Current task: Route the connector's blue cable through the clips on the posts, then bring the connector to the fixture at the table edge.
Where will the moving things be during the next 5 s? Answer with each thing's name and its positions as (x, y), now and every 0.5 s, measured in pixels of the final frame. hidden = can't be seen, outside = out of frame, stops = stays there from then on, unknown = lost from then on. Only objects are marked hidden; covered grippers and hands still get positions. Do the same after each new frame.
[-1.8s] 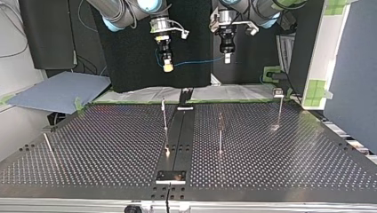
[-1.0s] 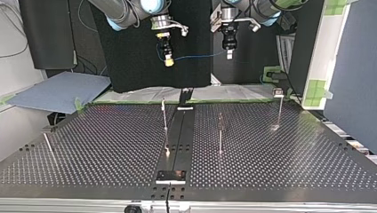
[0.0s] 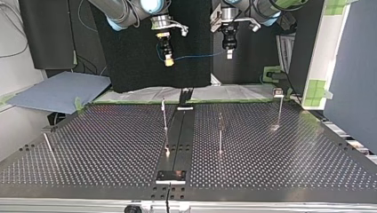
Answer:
blue cable with connector: (191, 56) (192, 64) (192, 79) (194, 87) (194, 98) (197, 106) (198, 111) (198, 113) stops
robot's left gripper: (229, 57) (230, 63) (235, 70) (240, 82) (243, 94) (250, 106) (249, 118) (249, 118) (245, 119) (244, 125) (245, 132)
robot's right gripper: (169, 62) (170, 69) (167, 86) (163, 97) (160, 104) (159, 111) (158, 115) (159, 115) (159, 115) (158, 115) (154, 118)

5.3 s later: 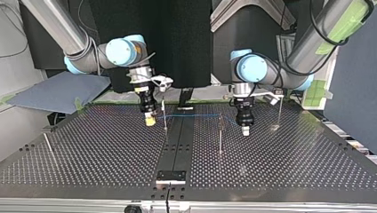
blue cable with connector: (196, 115) (196, 122) stops
robot's left gripper: (246, 133) (245, 138) (247, 141) (245, 139) (240, 136) (243, 129) (235, 116) (234, 112) (231, 111) (230, 111) (228, 112)
robot's right gripper: (152, 120) (150, 123) stops

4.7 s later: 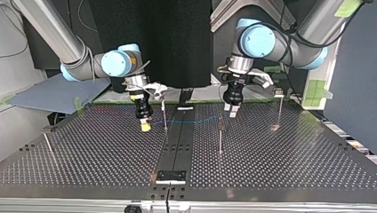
robot's left gripper: (230, 112) (225, 111) (223, 110) (223, 110) (225, 110) (226, 111) (209, 110) (198, 108) (201, 115) (208, 120) (209, 123)

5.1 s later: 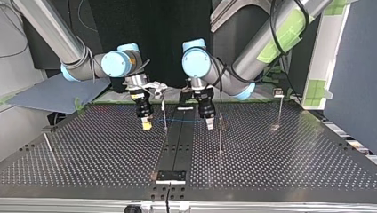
blue cable with connector: (196, 121) (196, 121) (196, 121) (195, 121) (195, 120) (194, 120) (194, 117) (195, 109) (195, 101) (196, 95) (196, 93)
robot's left gripper: (209, 124) (208, 126) (208, 126) (206, 126) (206, 126) (206, 125) (205, 121) (202, 113) (198, 105) (192, 98) (185, 94)
robot's right gripper: (148, 124) (148, 124) (148, 123) (147, 123) (147, 123) (146, 123) (147, 120) (148, 114) (149, 107) (149, 106) (150, 104)

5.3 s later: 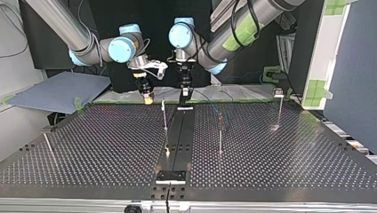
blue cable with connector: (196, 91) (196, 91) (196, 91) (195, 92) (194, 92) (193, 95) (193, 96) (192, 97) (189, 99) (186, 100) (185, 101)
robot's right gripper: (149, 98) (151, 90) (148, 87) (143, 86) (141, 86) (137, 89) (135, 92) (135, 94) (131, 101) (128, 103) (127, 103)

